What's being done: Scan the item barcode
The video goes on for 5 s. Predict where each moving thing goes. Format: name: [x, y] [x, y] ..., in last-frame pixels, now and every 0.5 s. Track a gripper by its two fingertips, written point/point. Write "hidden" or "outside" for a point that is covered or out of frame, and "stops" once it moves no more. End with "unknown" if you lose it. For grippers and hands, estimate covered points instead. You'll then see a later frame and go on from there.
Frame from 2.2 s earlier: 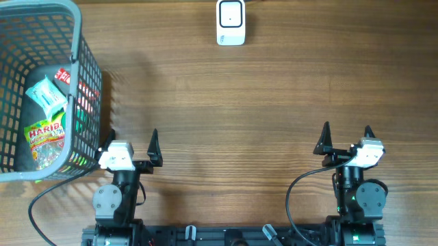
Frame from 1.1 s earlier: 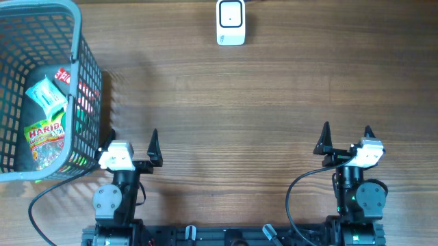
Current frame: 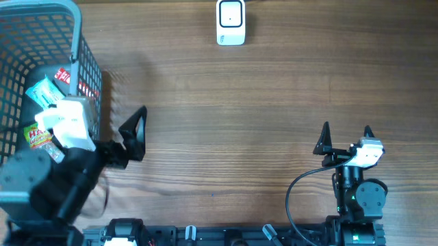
green-lidded jar: hidden [77, 122] [77, 122] hidden hidden hidden [227, 118] stops
teal wipes packet: [47, 97] [47, 97] [47, 97] [47, 97] [47, 97] [47, 97] [47, 97] [47, 97] [47, 97] [48, 98] [39, 90]
robot's left gripper: [95, 102]/[142, 108] [5, 93]/[29, 49] [48, 134]/[55, 99] [69, 140]/[81, 109] [81, 139]/[88, 125] [82, 42]/[95, 21] [211, 99]/[227, 93] [215, 102]/[249, 94] outside [24, 105]/[41, 75] [51, 109]/[58, 98]

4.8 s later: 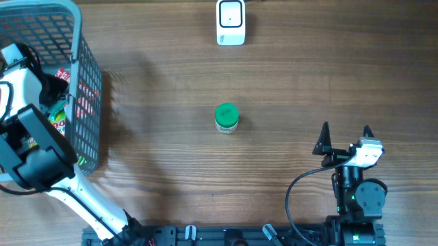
small red and white packet: [80, 106] [80, 106] hidden [80, 106] [80, 106] [42, 101] [105, 86] [183, 81] [203, 113] stops
teal wipes packet: [49, 100] [24, 75] hidden hidden hidden hidden hidden hidden hidden hidden hidden
robot's left gripper: [48, 113]/[62, 94] outside [78, 49]/[107, 16] [17, 125]/[21, 85] [70, 126]/[82, 96] [61, 114]/[63, 108] [60, 44]/[65, 38] [177, 76]/[182, 74] [183, 128]/[211, 112] [13, 58]/[45, 13] [28, 105]/[42, 65]

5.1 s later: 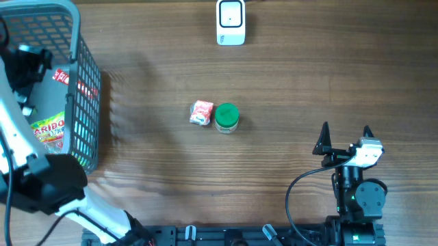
teal wipes packet: hidden hidden hidden [65, 85] [172, 64] [269, 100] [264, 115] stops
robot's left gripper: [36, 109]/[52, 73] [64, 138]/[86, 114] [83, 144]/[84, 143] [3, 81]/[3, 81] [199, 35]/[199, 35] [277, 100]/[277, 100] [263, 99]/[264, 99] [243, 74]/[276, 81] [41, 60]/[77, 25] [29, 148]/[33, 112] [59, 177]/[59, 145]

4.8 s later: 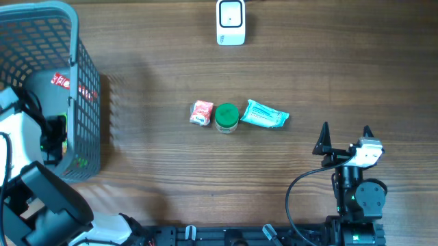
small red and white packet: [201, 113] [201, 113] [201, 113] [201, 113] [201, 113] [201, 113] [201, 113] [215, 115] stops
Haribo candy bag: [50, 146] [48, 142] [23, 92] [130, 94] [183, 117] [177, 113] [169, 105] [185, 110] stops
robot's left gripper: [60, 168]/[63, 135] [54, 160]/[54, 159] [11, 102]/[11, 101] [137, 93]/[137, 93] [174, 126]/[175, 126] [167, 117]/[167, 117] [161, 111]/[162, 109] [176, 126]/[183, 115] [47, 69]/[61, 23] [15, 100]/[36, 67] [54, 111]/[76, 87]

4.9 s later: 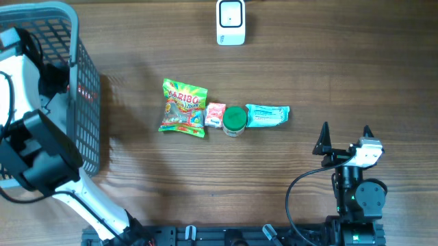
red Nescafe stick sachet: [75, 87] [75, 89] [69, 103] [64, 115] [63, 116] [52, 109] [55, 68] [188, 94] [208, 144] [208, 149] [207, 150]
robot's left gripper: [50, 110]/[73, 85] [59, 113]/[81, 89] [66, 114]/[66, 114] [48, 119]/[71, 94] [58, 131]/[78, 106] [63, 121]/[63, 121] [37, 48]/[37, 48] [202, 99]/[202, 99] [206, 151]/[206, 151] [200, 123]/[228, 108] outside

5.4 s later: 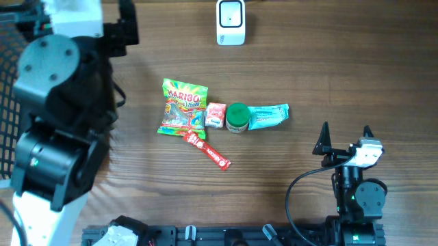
robot's left gripper: outside outside/[7, 91] outside/[44, 235] outside outside [72, 137]/[124, 138] [124, 137]/[161, 140] [134, 145]/[168, 148] [131, 146]/[165, 147] stops
robot's right gripper: [326, 123]/[363, 126] [310, 126]/[334, 126] [289, 142]/[294, 141] [303, 143]/[322, 148] [306, 98]/[334, 113] [260, 101]/[296, 105] [248, 103]/[283, 105] [239, 105]/[272, 109] [221, 94]/[252, 105] [215, 76]/[236, 105] [227, 90]/[252, 115]

